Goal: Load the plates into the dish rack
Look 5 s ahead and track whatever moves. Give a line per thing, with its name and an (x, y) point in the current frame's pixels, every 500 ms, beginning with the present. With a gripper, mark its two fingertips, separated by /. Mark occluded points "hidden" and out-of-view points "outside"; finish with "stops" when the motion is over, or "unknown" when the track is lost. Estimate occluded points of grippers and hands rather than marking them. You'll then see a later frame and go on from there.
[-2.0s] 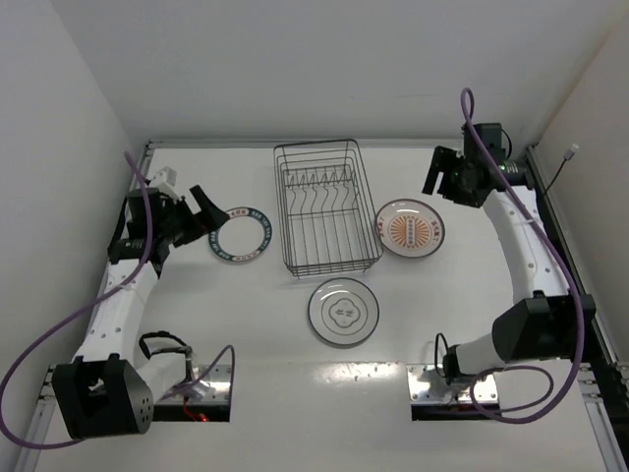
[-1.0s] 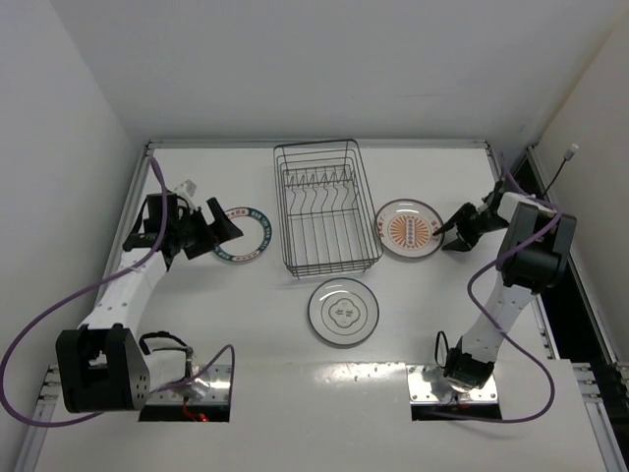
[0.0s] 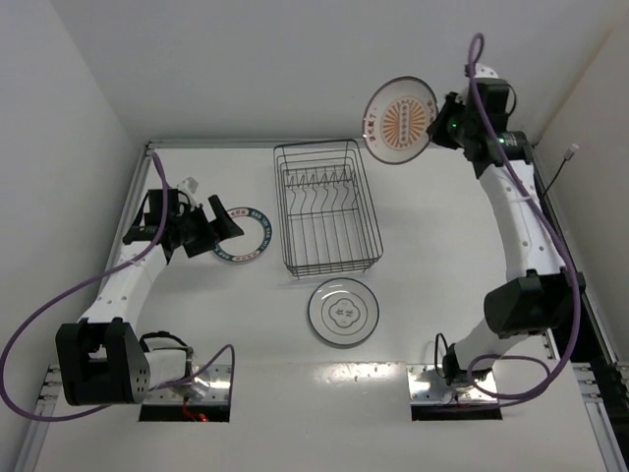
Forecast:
orange sunburst plate: (400, 120) (369, 153) (359, 161) (350, 175) stops
green-rimmed plate: (240, 234) (240, 234) (240, 234) (240, 234) (240, 234) (242, 232) (249, 231) (244, 231) (249, 208) (257, 180) (296, 183)
robot's left gripper: (218, 244)/(242, 232) (217, 246)/(242, 234) (216, 247)/(241, 235) (217, 249)/(242, 237) (225, 276)/(243, 256) (232, 260)/(243, 242) (230, 252)/(230, 252) (223, 246)/(223, 246) (215, 215)/(215, 215) (228, 198)/(228, 198) (267, 204)/(267, 204)
robot's right gripper: (429, 129)/(429, 129) (390, 149)/(390, 149) (367, 154)/(367, 154) (354, 175)/(363, 172) (389, 164)/(418, 161) (377, 190)/(404, 187) (371, 199)/(397, 197) (366, 198)/(391, 196) (347, 215)/(368, 215) (325, 206)/(336, 210) (315, 204)/(323, 208)

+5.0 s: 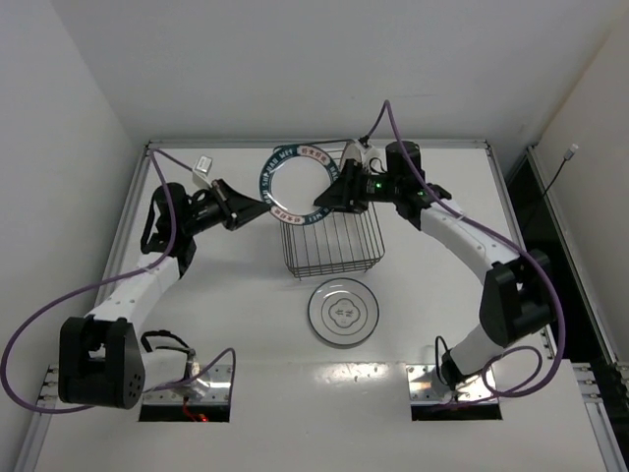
green-rimmed plate: (300, 184) (336, 164) (343, 157) (340, 171) (341, 178) (342, 180) (343, 180) (343, 180) (343, 180) (340, 181) (338, 182)
white plate with thin dark outline pattern: (343, 312) (343, 312) (343, 312) (343, 312) (343, 312) (343, 312) (343, 312) (343, 312) (341, 308) (348, 243) (353, 149)
robot's left gripper: (270, 204)/(270, 204) (258, 206)/(272, 194) (227, 222)/(247, 210) (218, 228)/(238, 215) (217, 232)/(237, 218) (219, 233)/(238, 218) (226, 238)/(242, 222) (227, 241)/(242, 224) (227, 240)/(242, 223) (224, 229)/(239, 212) (224, 231)/(239, 214)
robot's right gripper: (316, 204)/(322, 207) (348, 180)/(348, 180) (363, 163)/(363, 163) (354, 182)/(355, 182) (344, 191)/(351, 190) (387, 209)/(406, 212) (373, 316)/(384, 324) (369, 308)/(374, 311) (370, 310)/(371, 310) (377, 278)/(377, 278) (382, 145)/(382, 145)

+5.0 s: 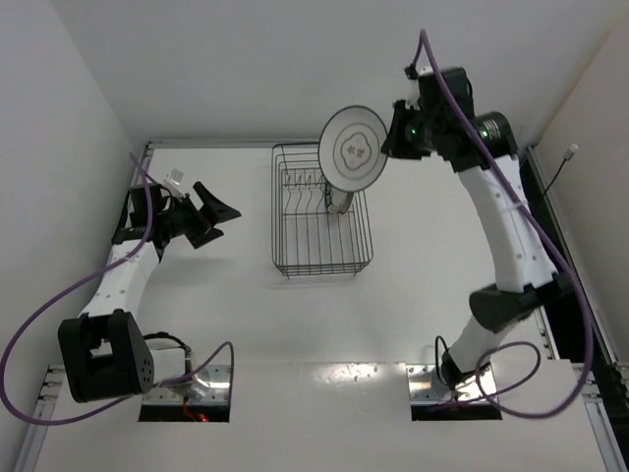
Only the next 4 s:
white plate with thin dark outline pattern: (353, 148) (351, 158) (338, 159) (332, 160) (327, 165) (329, 163) (327, 179) stops
robot's left gripper: (224, 230)/(239, 213) (223, 240)/(239, 224) (223, 245)/(239, 229) (226, 247)/(243, 231) (231, 246)/(248, 231) (232, 246)/(249, 231) (232, 246)/(249, 231) (231, 245)/(248, 230) (214, 234)/(237, 219)
robot's right gripper: (383, 150)/(383, 150) (365, 156)/(365, 156) (354, 156)/(354, 156) (344, 154)/(344, 154) (343, 155)/(343, 155) (349, 149)/(349, 149) (337, 172)/(337, 172) (322, 173)/(354, 171) (374, 200)/(413, 200)

